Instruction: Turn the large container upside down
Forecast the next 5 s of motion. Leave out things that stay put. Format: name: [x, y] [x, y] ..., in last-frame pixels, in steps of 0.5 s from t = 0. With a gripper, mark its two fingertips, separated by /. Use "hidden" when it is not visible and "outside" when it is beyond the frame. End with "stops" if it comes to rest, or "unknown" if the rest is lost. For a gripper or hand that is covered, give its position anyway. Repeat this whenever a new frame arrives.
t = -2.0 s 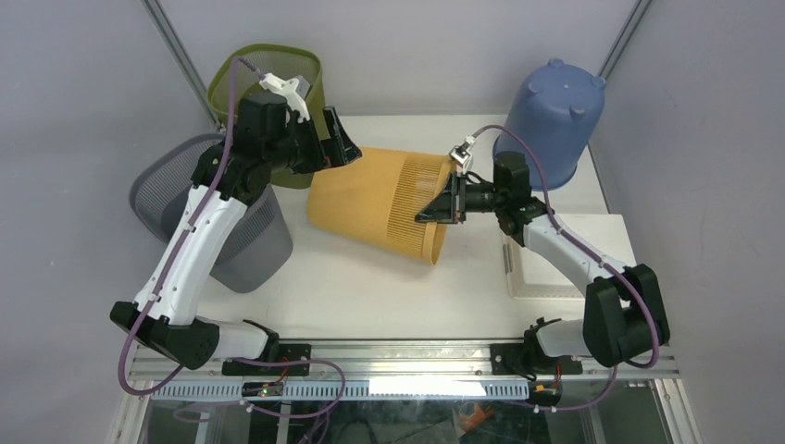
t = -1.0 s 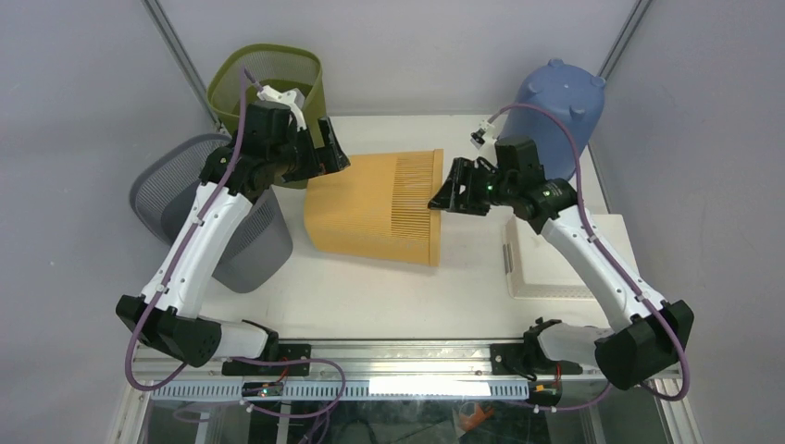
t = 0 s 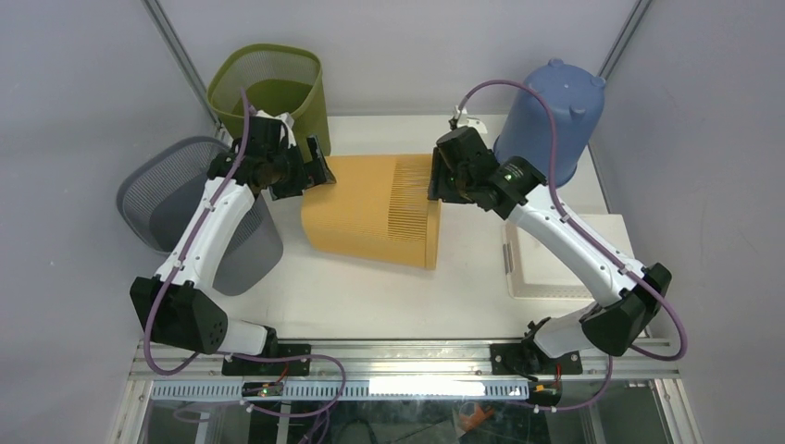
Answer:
orange slatted bin: [373, 210] [387, 210] [402, 204] [401, 204] [403, 205] [405, 205] [412, 200] [405, 204] stops
robot's left gripper: [301, 191]/[334, 179] [320, 193]/[349, 182] [337, 174]/[360, 159] [357, 155]/[374, 141] [332, 162]/[360, 150] [333, 202]/[360, 189] [345, 177]/[368, 163] [355, 155]/[374, 141] [328, 190]/[358, 177] [340, 196]/[366, 183] [342, 193]/[367, 181]
robot's right gripper: [432, 189]/[450, 190] [446, 191]/[456, 192] [465, 192]/[475, 194] [458, 189]/[464, 191] [463, 188]/[471, 191] [466, 189]/[475, 192] [470, 186]/[479, 190] [460, 189]/[469, 193] [459, 188]/[468, 192] [463, 189]/[480, 195] [467, 190]/[476, 192]

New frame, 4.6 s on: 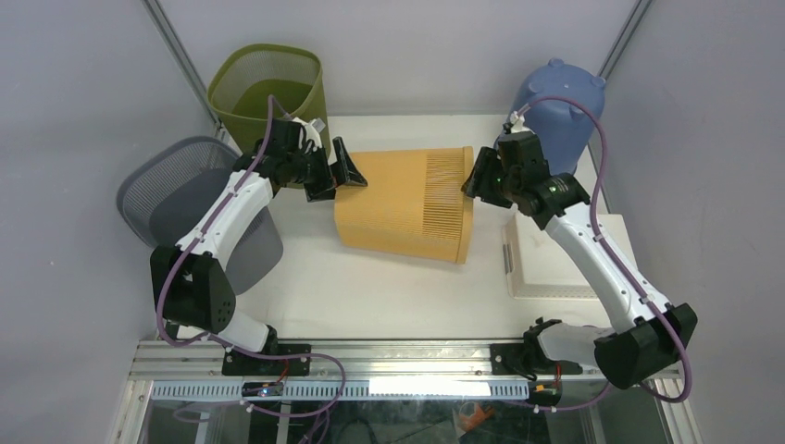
orange slatted bin: [405, 204] [407, 205] [413, 198] [416, 193] [415, 189] [415, 184] [415, 184] [438, 155] [458, 123] stops
robot's left gripper: [341, 195]/[366, 183] [343, 193]/[368, 180] [351, 185]/[371, 170] [357, 139]/[371, 122] [387, 144]/[398, 131] [369, 136]/[388, 128] [356, 209]/[385, 215] [405, 175]/[435, 179] [417, 135]/[446, 137] [297, 81]/[338, 79] [289, 96]/[327, 99]
robot's right gripper: [465, 188]/[483, 193] [469, 190]/[476, 191] [476, 190]/[482, 191] [473, 192]/[478, 194] [452, 230]/[456, 232] [463, 207]/[484, 212] [456, 209]/[479, 212] [504, 186]/[528, 197] [513, 196]/[538, 209] [490, 193]/[515, 205] [492, 193]/[517, 204]

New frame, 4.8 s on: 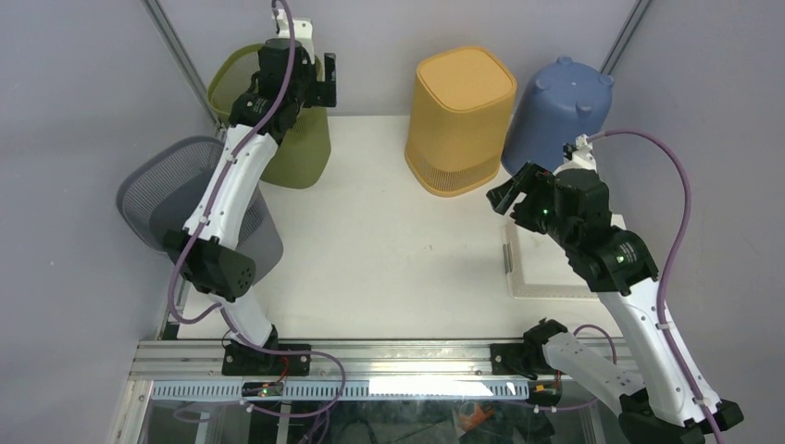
green slatted bin: [272, 114] [273, 121] [306, 136] [370, 172] [407, 225] [421, 242] [417, 242] [414, 241] [408, 240] [405, 239] [402, 236]
robot's left gripper: [286, 85]/[327, 87] [307, 106]/[321, 107] [349, 116]/[351, 116] [375, 129]/[377, 129] [394, 182]/[395, 182] [398, 195]/[399, 195] [378, 191]/[385, 189] [364, 187]/[381, 187] [350, 190]/[376, 191] [343, 177]/[370, 179] [329, 184]/[354, 185]
robot's right gripper: [491, 192]/[515, 204] [493, 194]/[517, 206] [491, 197]/[516, 208] [493, 195]/[521, 208] [492, 203]/[521, 215] [490, 213]/[520, 226] [487, 232]/[517, 247] [476, 260]/[496, 281] [465, 249]/[477, 272] [462, 246]/[473, 269] [460, 240]/[472, 261]

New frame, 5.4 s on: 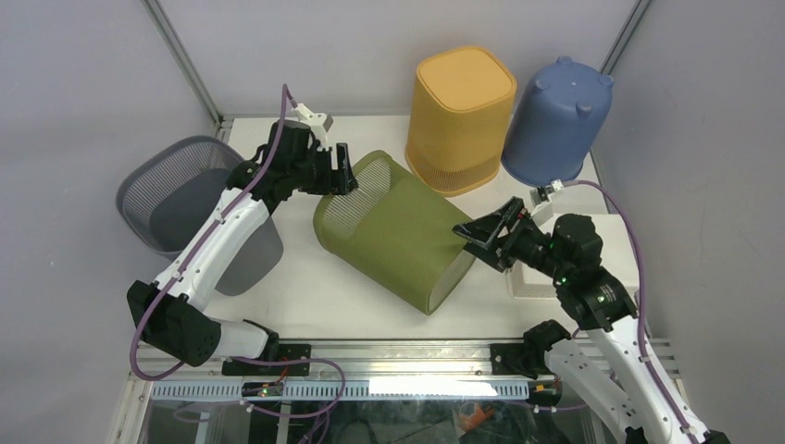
robot's left gripper: [330, 184]/[356, 185] [335, 184]/[361, 185] [330, 174]/[357, 175] [319, 174]/[348, 175] [322, 172]/[351, 172] [325, 172]/[354, 173] [323, 161]/[351, 162] [332, 167]/[338, 167] [334, 168]/[338, 168] [330, 164]/[334, 164] [344, 173]/[348, 173]
robot's right gripper: [453, 228]/[464, 244] [454, 195]/[466, 208] [467, 250]/[477, 270] [457, 236]/[463, 259] [453, 222]/[458, 244] [447, 180]/[451, 196] [468, 241]/[476, 257] [453, 250]/[459, 262] [444, 252]/[445, 254] [443, 235]/[443, 236] [430, 181]/[430, 181]

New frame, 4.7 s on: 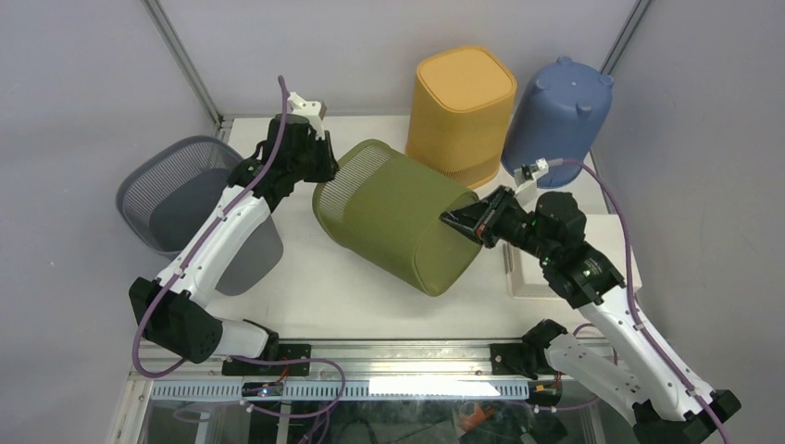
green slatted bin: [397, 216] [405, 226] [399, 218] [393, 201] [389, 196] [389, 196] [344, 156] [324, 129] stops
gray slatted bin: [201, 215] [201, 215] [201, 215] [201, 215] [201, 215] [201, 215] [201, 215] [201, 215] [206, 222] [282, 221] [387, 213]
robot's left gripper: [333, 167]/[337, 167] [347, 173]/[351, 173] [346, 168]/[351, 168] [334, 165]/[341, 165] [330, 156]/[344, 154] [307, 99]/[337, 96] [230, 115]/[277, 108] [223, 174]/[269, 163] [254, 191]/[263, 189] [309, 181]/[310, 181] [367, 170]/[367, 170]
robot's right gripper: [441, 215]/[441, 216] [414, 176]/[414, 176] [444, 177]/[445, 178] [449, 208]/[452, 208] [450, 224]/[456, 225] [416, 263]/[424, 265] [347, 189]/[363, 195] [325, 166]/[345, 173] [376, 189]/[400, 194] [444, 172]/[473, 182] [474, 177]/[506, 188]

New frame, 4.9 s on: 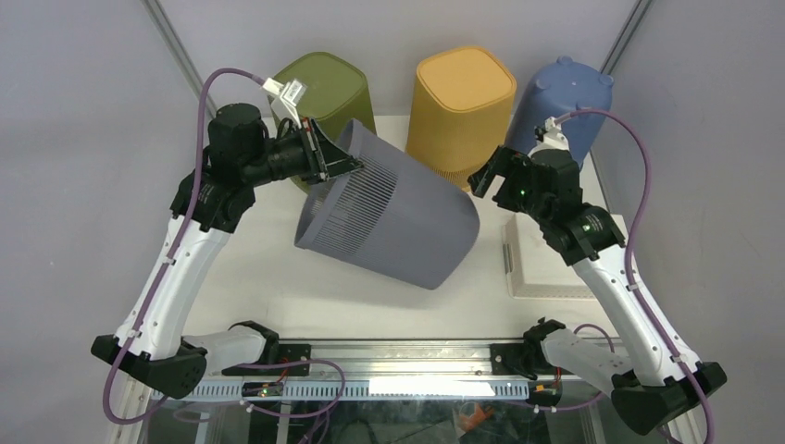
gray slatted bin: [385, 210] [394, 223] [414, 234] [422, 234] [423, 234] [418, 230] [415, 228] stops
robot's left gripper: [361, 162]/[362, 162] [368, 188]/[369, 188] [363, 222]/[364, 222] [345, 236]/[364, 235] [341, 214]/[360, 213] [350, 205]/[359, 205] [352, 206]/[361, 206] [344, 194]/[360, 194] [340, 185]/[350, 185] [334, 193]/[348, 192] [337, 175]/[351, 175]
robot's right gripper: [471, 177]/[503, 188] [474, 179]/[506, 189] [463, 205]/[492, 217] [471, 217]/[500, 230] [489, 230]/[515, 243] [483, 240]/[491, 246] [488, 220]/[489, 221] [486, 223]/[503, 232] [474, 229]/[490, 238] [470, 229]/[484, 238] [470, 230]/[483, 239]

